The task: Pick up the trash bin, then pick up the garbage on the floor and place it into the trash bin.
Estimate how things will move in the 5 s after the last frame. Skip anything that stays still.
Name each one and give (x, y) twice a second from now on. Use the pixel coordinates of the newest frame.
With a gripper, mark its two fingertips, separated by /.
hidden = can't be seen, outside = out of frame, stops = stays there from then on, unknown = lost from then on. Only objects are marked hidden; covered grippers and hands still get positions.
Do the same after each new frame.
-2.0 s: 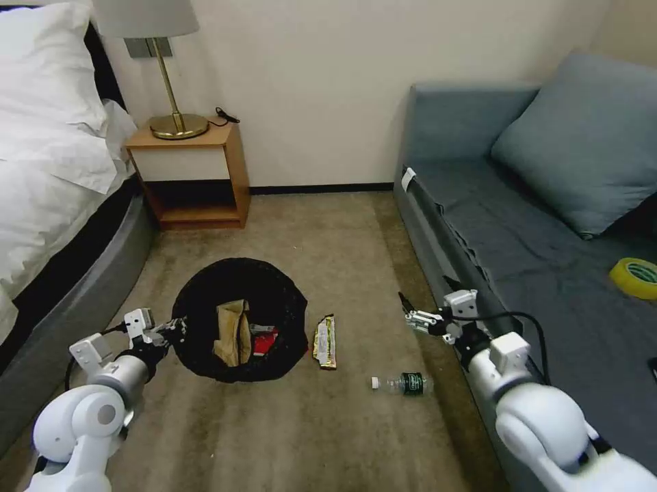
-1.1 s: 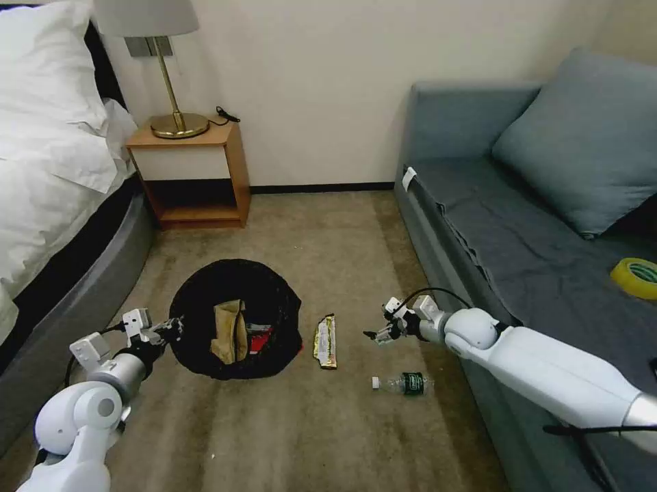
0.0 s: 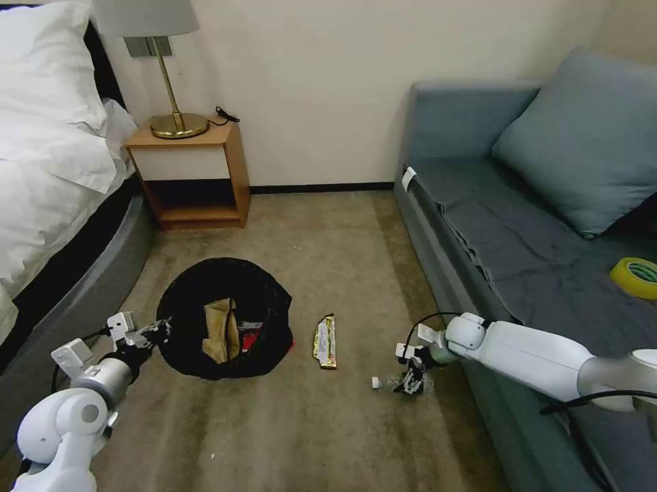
trash bin with black liner: (224, 319) (222, 319) (222, 319) (223, 317) (224, 316) (226, 315) (229, 316) (233, 318) stops
clear plastic bottle with green label: (403, 383) (403, 383) (403, 383) (401, 382) (404, 376) (407, 365) (385, 338) (339, 282) (293, 226) (225, 231) (192, 275)
robot's left gripper: (174, 314)/(175, 313) (172, 315)/(173, 314) (171, 316)/(173, 315) (173, 314)/(174, 313) (174, 313)/(175, 312) (178, 311)/(180, 310) (178, 312)/(180, 311) (185, 306)/(186, 306) (188, 309)/(190, 308) stops
robot's right gripper: (401, 359)/(397, 390) (406, 362)/(403, 393) (395, 364)/(391, 394) (392, 366)/(389, 392) (391, 364)/(388, 389) (400, 361)/(397, 372) (390, 342)/(388, 348) (361, 266)/(357, 271) (310, 204)/(304, 209) (207, 219)/(200, 226) (176, 266)/(170, 274)

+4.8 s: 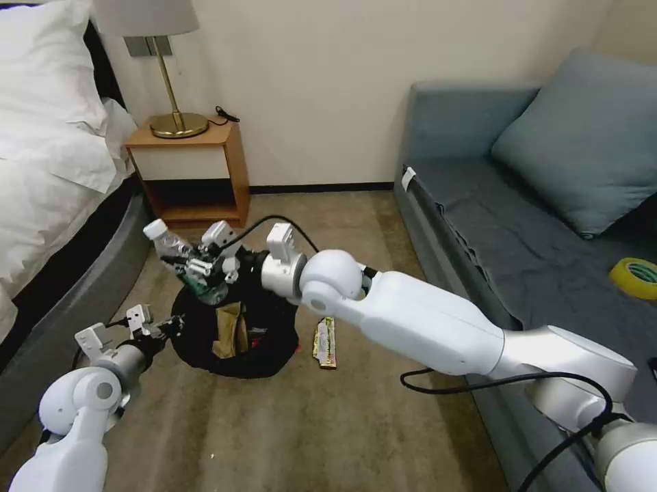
trash bin with black liner: (235, 320) (236, 319) (236, 318) (235, 317) (233, 316) (231, 314) (223, 310) stops
clear plastic bottle with green label: (189, 263) (196, 293) (216, 311) (229, 331) (229, 348) (224, 347) (217, 343) stops
robot's left gripper: (188, 313)/(189, 312) (188, 313)/(189, 312) (187, 312)/(189, 312) (187, 313)/(188, 312) (185, 313)/(186, 312) (181, 311)/(182, 310) (170, 308)/(172, 307) stops
robot's right gripper: (177, 249)/(170, 257) (184, 282)/(177, 290) (208, 285)/(200, 296) (226, 275)/(204, 306) (250, 236)/(219, 271) (334, 226)/(294, 246) (392, 253)/(349, 264) (438, 268)/(390, 276) (443, 279)/(394, 287) stops

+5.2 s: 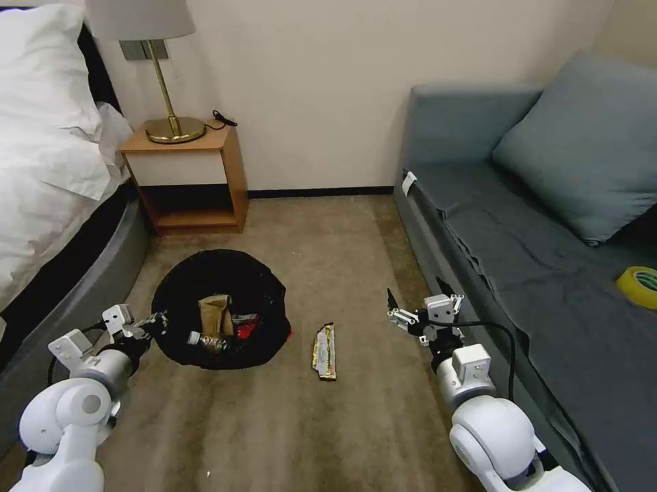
trash bin with black liner: (220, 310) (218, 310) (217, 310) (205, 313) (194, 315) (186, 317) (184, 317) (183, 321) (178, 321) stops
clear plastic bottle with green label: (215, 342) (213, 343) (211, 343) (200, 345) (188, 346) (182, 348) (180, 348) (178, 352) (173, 353) stops
gold and white snack wrapper: (324, 353) (325, 364) (325, 375) stops
robot's left gripper: (168, 309)/(170, 308) (167, 309)/(168, 308) (164, 310)/(165, 309) (152, 312)/(154, 311) (141, 313)/(142, 312) (133, 315)/(134, 315) (131, 316)/(132, 315) (129, 320)/(131, 319) (124, 321)/(126, 320) stops
robot's right gripper: (439, 281)/(391, 292) (435, 281)/(387, 293) (426, 282)/(379, 295) (403, 279)/(362, 295) (357, 294)/(324, 308) (329, 338)/(299, 342) (329, 355)/(298, 359) (338, 370)/(308, 375) (345, 376)/(315, 380) (338, 376)/(308, 382) (331, 378)/(300, 384)

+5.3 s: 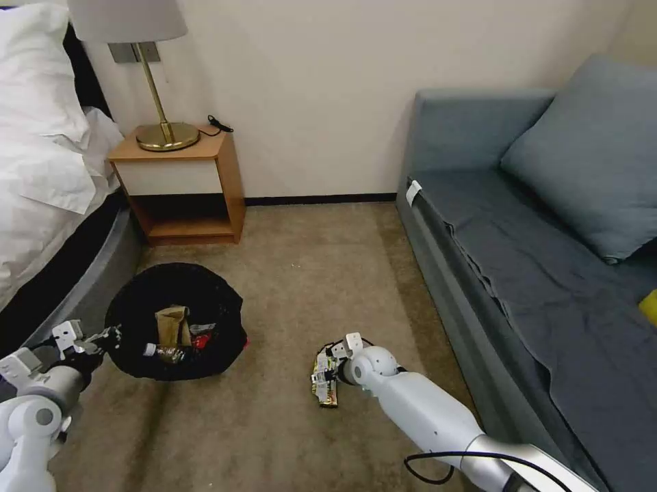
trash bin with black liner: (176, 322) (176, 322) (176, 323) (176, 323) (177, 323) (182, 323) (196, 322) (217, 321) (239, 320) (248, 321) (249, 320)
clear plastic bottle with green label: (171, 354) (171, 354) (171, 355) (171, 355) (173, 355) (178, 355) (191, 354) (211, 353) (232, 351) (242, 351) (244, 351)
gold and white snack wrapper: (325, 376) (323, 377) (320, 377) (319, 377) (320, 376) (322, 370) (328, 317) (299, 278) (261, 246) (227, 269) (231, 290)
robot's left gripper: (123, 322)/(124, 321) (124, 321)/(125, 320) (122, 323)/(123, 322) (122, 323)/(123, 322) (126, 323)/(127, 322) (127, 324)/(129, 323) (143, 319)/(145, 318) (169, 318)/(171, 317) (193, 314)/(195, 313) (202, 314)/(204, 313) (202, 314)/(204, 313)
robot's right gripper: (341, 373)/(312, 380) (338, 381)/(308, 389) (337, 382)/(307, 390) (335, 383)/(306, 392) (329, 384)/(315, 389) (320, 386)/(319, 386) (324, 339)/(324, 339) (323, 251)/(323, 251) (277, 226)/(277, 226) (229, 284)/(229, 284) (240, 307)/(238, 309)

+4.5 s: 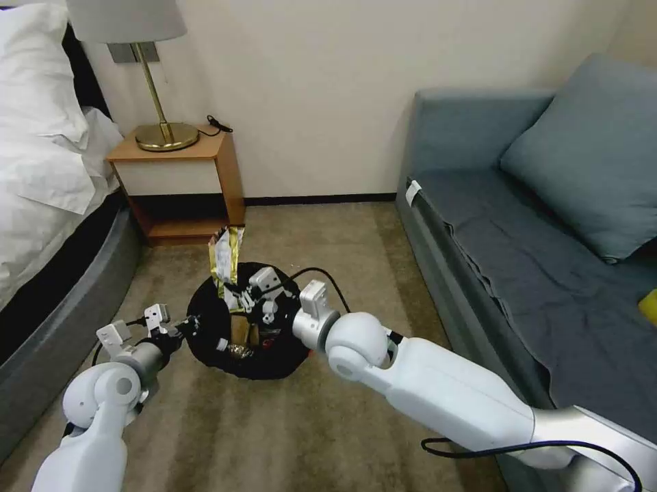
trash bin with black liner: (248, 321) (249, 320) (247, 320) (244, 323) (241, 333) (240, 343) (241, 350) (241, 356) stops
clear plastic bottle with green label: (242, 351) (244, 351) (243, 352) (238, 354) (233, 362) (232, 370) (233, 375) stops
gold and white snack wrapper: (227, 269) (231, 290) (247, 318) (247, 331) (243, 345) (240, 355) (240, 361) (240, 367) stops
robot's left gripper: (202, 314)/(204, 313) (202, 314)/(204, 313) (201, 316)/(203, 315) (197, 317)/(198, 317) (194, 326)/(195, 325) (188, 344)/(190, 343) (185, 348)/(201, 339) (150, 332)/(195, 326) (148, 332)/(200, 325) (177, 350)/(229, 343) (174, 351)/(227, 345)
robot's right gripper: (229, 284)/(229, 284) (240, 307)/(238, 309) (257, 299)/(235, 320) (305, 247)/(268, 275) (398, 237)/(354, 256) (427, 255)/(377, 271) (442, 267)/(389, 280) (457, 282)/(402, 290) (469, 307)/(409, 313) (470, 312)/(410, 317) (475, 314)/(415, 318)

